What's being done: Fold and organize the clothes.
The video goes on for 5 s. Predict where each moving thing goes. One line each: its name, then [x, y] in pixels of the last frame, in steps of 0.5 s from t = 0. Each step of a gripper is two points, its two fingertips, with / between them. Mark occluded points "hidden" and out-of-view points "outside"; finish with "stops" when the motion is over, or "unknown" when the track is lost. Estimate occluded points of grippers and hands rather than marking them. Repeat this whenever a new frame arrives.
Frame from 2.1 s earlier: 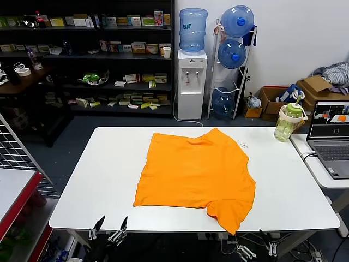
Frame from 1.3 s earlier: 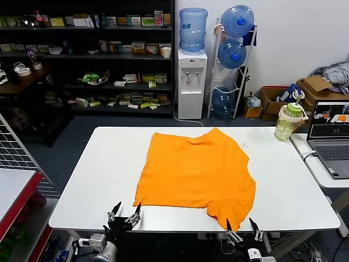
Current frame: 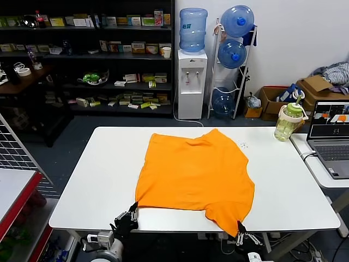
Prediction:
orange T-shirt: [197, 176] [195, 181] [195, 172] [194, 168] [194, 168] [194, 168] [194, 168] [195, 169] [195, 173] [194, 184] [194, 193]
robot's left gripper: [136, 201]/[138, 201] [130, 198]/[131, 199] [134, 180]/[135, 180] [138, 169]/[141, 169] [129, 174]/[142, 176] [127, 184]/[146, 186] [128, 183]/[144, 184] [136, 182]/[139, 182] [135, 183]/[136, 183] [124, 196]/[125, 196] [116, 206]/[128, 206]
robot's right gripper: [241, 222]/[239, 222] [246, 216]/[244, 216] [243, 180]/[241, 180] [235, 164]/[231, 164] [246, 172]/[229, 173] [253, 190]/[233, 191] [253, 195]/[237, 195] [248, 197]/[244, 197] [250, 199]/[248, 199] [257, 215]/[255, 215] [262, 208]/[247, 209]

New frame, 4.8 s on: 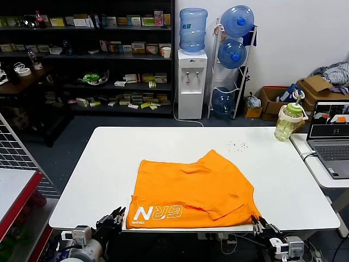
orange T-shirt: [194, 193] [194, 193] [194, 193] [194, 193] [194, 193] [194, 193] [193, 194] [193, 195] [193, 202] stops
robot's left gripper: [120, 206]/[126, 206] [111, 190]/[129, 190] [122, 164]/[139, 164] [129, 157]/[145, 157] [132, 160]/[148, 161] [138, 161]/[144, 161] [141, 160]/[142, 160] [139, 161]/[140, 161] [138, 176]/[140, 176] [132, 188]/[140, 189] [125, 197]/[144, 200]
robot's right gripper: [260, 216]/[250, 216] [262, 186]/[241, 187] [241, 154]/[223, 153] [229, 154]/[212, 154] [225, 158]/[212, 158] [219, 159]/[216, 159] [221, 154]/[219, 154] [233, 163]/[231, 163] [240, 178]/[239, 178] [248, 188]/[237, 188] [256, 191]/[235, 193]

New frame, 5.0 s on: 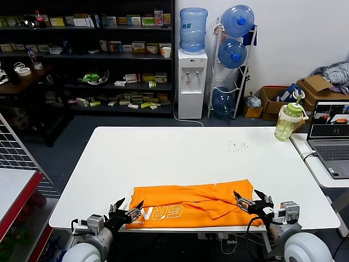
orange T-shirt: [193, 205] [193, 205] [190, 205] [166, 202] [130, 198] [124, 197] [139, 198] [141, 198] stops
robot's left gripper: [125, 197]/[144, 200] [128, 199]/[140, 201] [133, 200]/[135, 200] [118, 187]/[119, 188] [75, 178]/[76, 178] [81, 175]/[83, 175] [130, 185]/[131, 185] [155, 185]/[157, 185] [151, 183]/[164, 183] [116, 184]/[134, 184] [107, 188]/[124, 190]
robot's right gripper: [256, 191]/[235, 193] [257, 193]/[235, 194] [255, 192]/[234, 193] [250, 188]/[230, 189] [248, 186]/[227, 187] [248, 189]/[227, 189] [250, 194]/[228, 194] stops

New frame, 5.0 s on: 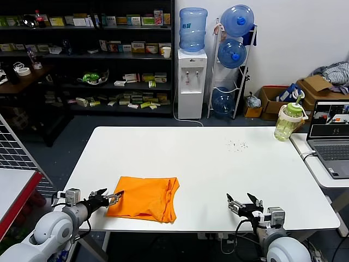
orange T-shirt: [143, 199] [143, 199] [143, 199] [136, 196] [93, 185] [109, 184] [126, 183] [142, 182] [158, 183] [175, 185] [177, 185]
robot's left gripper: [107, 188]/[124, 190] [111, 192]/[123, 194] [119, 192]/[122, 192] [113, 184]/[114, 184] [74, 169]/[75, 170] [50, 161]/[52, 162] [107, 171]/[108, 171] [166, 173]/[167, 173] [194, 174]/[195, 173] [205, 176]/[209, 176] [179, 170]/[194, 168]
robot's right gripper: [248, 195]/[228, 195] [249, 196]/[228, 196] [249, 196]/[228, 196] [247, 195]/[226, 195] [245, 192]/[225, 193] [245, 192]/[224, 193] [252, 199]/[230, 199] [257, 204]/[235, 203] [258, 204]/[236, 203] [259, 203]/[237, 201] [263, 190]/[241, 191]

